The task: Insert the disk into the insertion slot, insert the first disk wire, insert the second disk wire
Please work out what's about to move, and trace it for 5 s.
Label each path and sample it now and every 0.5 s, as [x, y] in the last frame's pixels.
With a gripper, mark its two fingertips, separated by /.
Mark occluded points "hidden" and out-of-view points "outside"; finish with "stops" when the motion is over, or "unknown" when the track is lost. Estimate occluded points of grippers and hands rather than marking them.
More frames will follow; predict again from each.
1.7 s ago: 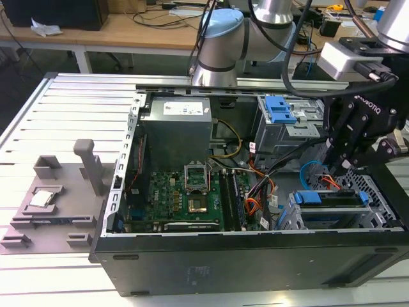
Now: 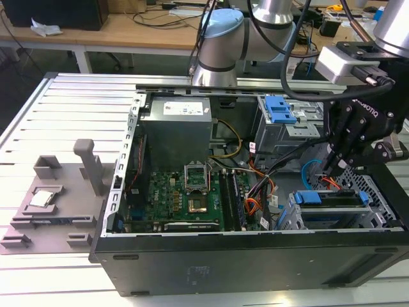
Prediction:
gripper: [332, 165]/[334, 168] [332, 166]/[334, 169] [331, 166]/[333, 169] [330, 165]/[332, 169] [330, 165]/[332, 169] [331, 167]/[333, 170] [332, 169]/[333, 172] [332, 170]/[333, 173] [331, 172]/[332, 175] stops

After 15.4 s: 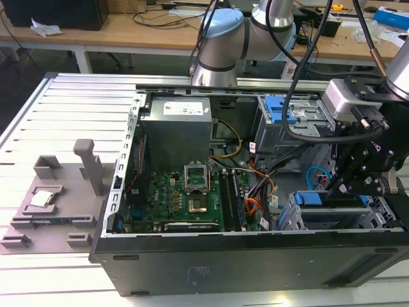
gripper: [335, 187]/[336, 190] [334, 188]/[335, 191] [334, 188]/[336, 191] [335, 188]/[337, 191] [336, 187]/[338, 190] [337, 185]/[339, 189] [337, 186]/[339, 189] [336, 187]/[338, 190] [335, 188]/[337, 191] [334, 187]/[337, 193] [339, 177]/[343, 184]

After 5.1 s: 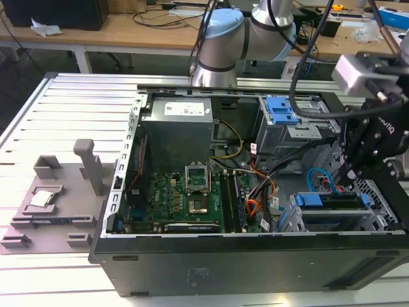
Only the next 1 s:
gripper: [341, 175]/[344, 181] [349, 167]/[349, 167] [351, 164]/[351, 164]

